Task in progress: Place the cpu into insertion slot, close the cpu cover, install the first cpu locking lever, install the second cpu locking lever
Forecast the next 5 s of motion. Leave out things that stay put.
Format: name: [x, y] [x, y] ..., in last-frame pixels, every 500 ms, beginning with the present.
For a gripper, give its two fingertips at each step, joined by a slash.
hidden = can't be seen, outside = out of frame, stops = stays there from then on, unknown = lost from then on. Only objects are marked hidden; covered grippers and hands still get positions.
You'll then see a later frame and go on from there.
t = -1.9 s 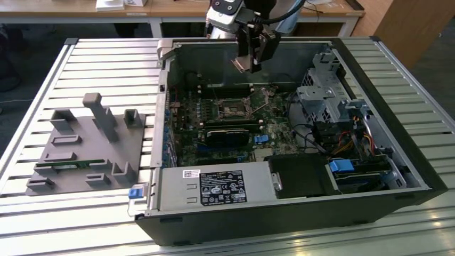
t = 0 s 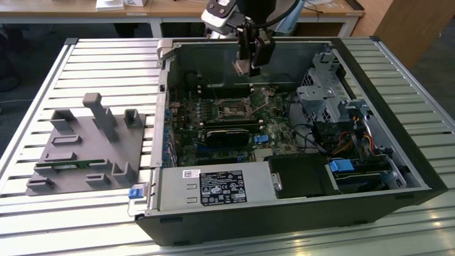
silver square CPU: [245, 67] [245, 68] [245, 69] [245, 70] [245, 71] [244, 73] [243, 75] [242, 77] stops
gripper: [252, 82]/[244, 68] [251, 83]/[244, 69] [251, 84]/[245, 70] [250, 85]/[246, 71] [250, 87]/[246, 72] [249, 89]/[245, 74] [248, 91]/[245, 76] [247, 92]/[244, 78] stops

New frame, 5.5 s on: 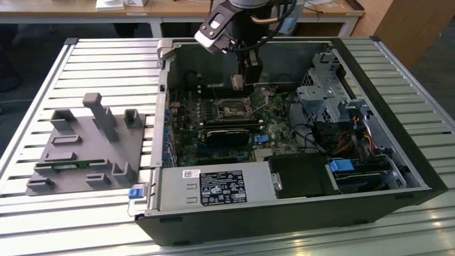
silver square CPU: [241, 82] [240, 84] [239, 87] [238, 89] [238, 91] [238, 93] [237, 95] [237, 96] [237, 97] stops
gripper: [246, 96]/[242, 82] [245, 99]/[241, 85] [244, 102]/[240, 88] [243, 104]/[240, 90] [243, 106]/[239, 92] [242, 107]/[239, 94] [242, 109]/[239, 95] [242, 110]/[239, 96] [242, 111]/[239, 97] stops

